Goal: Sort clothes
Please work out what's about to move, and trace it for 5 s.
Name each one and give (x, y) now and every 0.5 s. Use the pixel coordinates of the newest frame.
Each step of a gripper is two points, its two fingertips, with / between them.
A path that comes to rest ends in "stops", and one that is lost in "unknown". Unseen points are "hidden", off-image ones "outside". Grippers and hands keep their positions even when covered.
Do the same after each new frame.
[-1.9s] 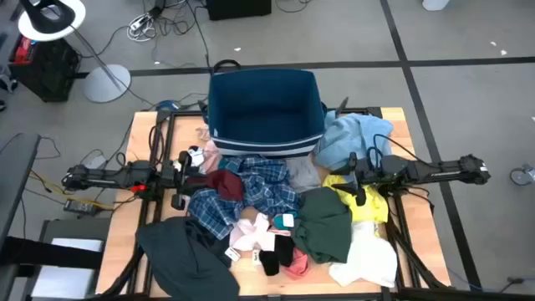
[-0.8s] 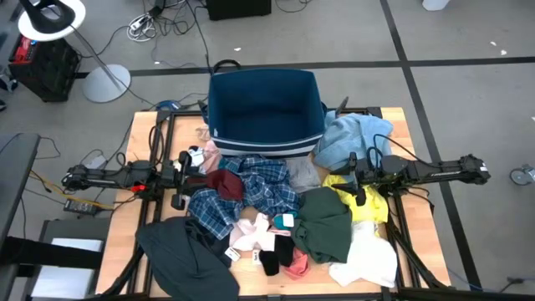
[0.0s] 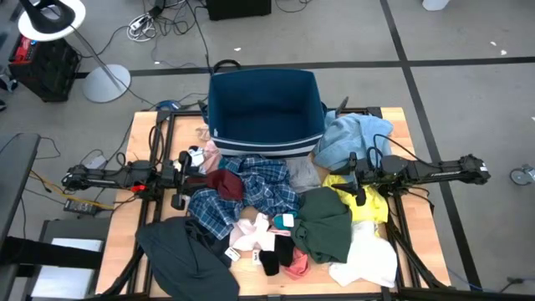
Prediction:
maroon underwear: (221, 184) (221, 184) (221, 184) (221, 184) (221, 184) (221, 184) (221, 184) (222, 185) (224, 181) (231, 159) (238, 136)
robot's left gripper: (208, 177)/(207, 184) (208, 177)/(207, 184) (208, 177)/(207, 184) (208, 177)/(207, 184) (208, 177)/(207, 184) (209, 173)/(208, 180) (221, 177)/(221, 184) (226, 181)/(226, 190) (230, 179)/(231, 184) (231, 174)/(231, 174) (232, 127)/(232, 128)

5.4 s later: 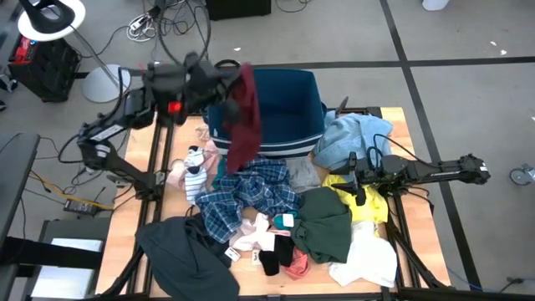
maroon underwear: (243, 118) (252, 105) (259, 106) (263, 129) (264, 135) stops
pale pink underwear: (252, 234) (252, 234) (252, 234) (252, 234) (252, 234) (252, 234) (252, 234) (252, 237) (254, 232) (259, 191) (267, 144)
robot's left gripper: (241, 71)/(241, 71) (250, 49)/(250, 49) (254, 78)/(255, 79) (247, 117)/(253, 122) (251, 129)/(257, 136) (241, 180)/(246, 188) (257, 221)/(261, 230) (258, 233)/(259, 236) (259, 222)/(259, 222) (254, 173)/(254, 173) (266, 108)/(266, 108)

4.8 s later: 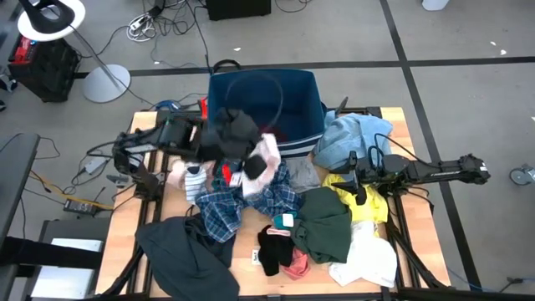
pale pink underwear: (262, 166) (274, 113) (252, 103) (269, 127) (274, 133) (278, 138) stops
robot's left gripper: (261, 135)/(261, 135) (261, 71)/(261, 71) (255, 87)/(255, 87) (271, 110)/(271, 111) (266, 114)/(270, 118) (259, 131)/(262, 137) (239, 171)/(241, 177) (239, 186)/(240, 192) stops
robot's right gripper: (331, 184)/(329, 173) (331, 184)/(329, 173) (331, 184)/(329, 172) (331, 184)/(329, 172) (331, 184)/(329, 172) (331, 184)/(329, 172) (332, 183)/(330, 171) (331, 182)/(330, 171) (332, 194)/(333, 183) (334, 209)/(338, 197) (322, 212)/(322, 211)

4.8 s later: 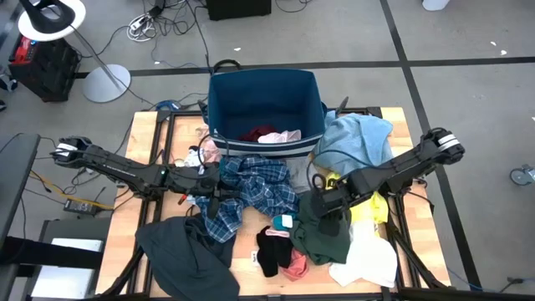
dark green garment: (321, 227) (322, 218) (306, 169) (290, 149) (270, 103) (278, 118) stops
robot's right gripper: (321, 218)/(323, 211) (326, 191)/(327, 190) (317, 154)/(318, 154) (296, 115)/(296, 114) (277, 73)/(277, 72) (278, 108)/(280, 105) (285, 108)/(290, 100) (311, 124)/(314, 116) (319, 170)/(322, 160) (310, 204)/(310, 194) (295, 219)/(294, 210)

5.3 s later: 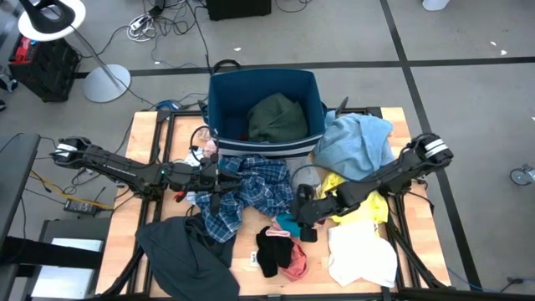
teal sock: (291, 224) (291, 224) (291, 224) (291, 224) (291, 224) (290, 223) (277, 212) (255, 177) (268, 118) (283, 118) (290, 135)
robot's right gripper: (290, 221)/(289, 213) (286, 214)/(286, 213) (287, 212)/(287, 212) (287, 212)/(287, 212) (287, 216)/(287, 216) (287, 215)/(287, 215) (276, 209)/(276, 209) (259, 165)/(259, 165) (271, 97)/(272, 96) (286, 108)/(290, 103) (298, 122)/(303, 113)

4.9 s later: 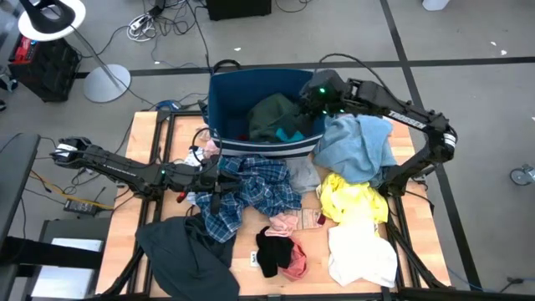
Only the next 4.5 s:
blue plaid shirt: (248, 192) (248, 192) (248, 192) (248, 193) (248, 193) (254, 182) (264, 162) (273, 67) (288, 48) (282, 62)
robot's right gripper: (294, 116)/(299, 108) (300, 157)/(304, 147) (278, 186)/(280, 176) (259, 192)/(262, 179) (261, 191)/(261, 190) (276, 171)/(276, 170) (293, 116)/(293, 115) (309, 13)/(310, 13) outside outside

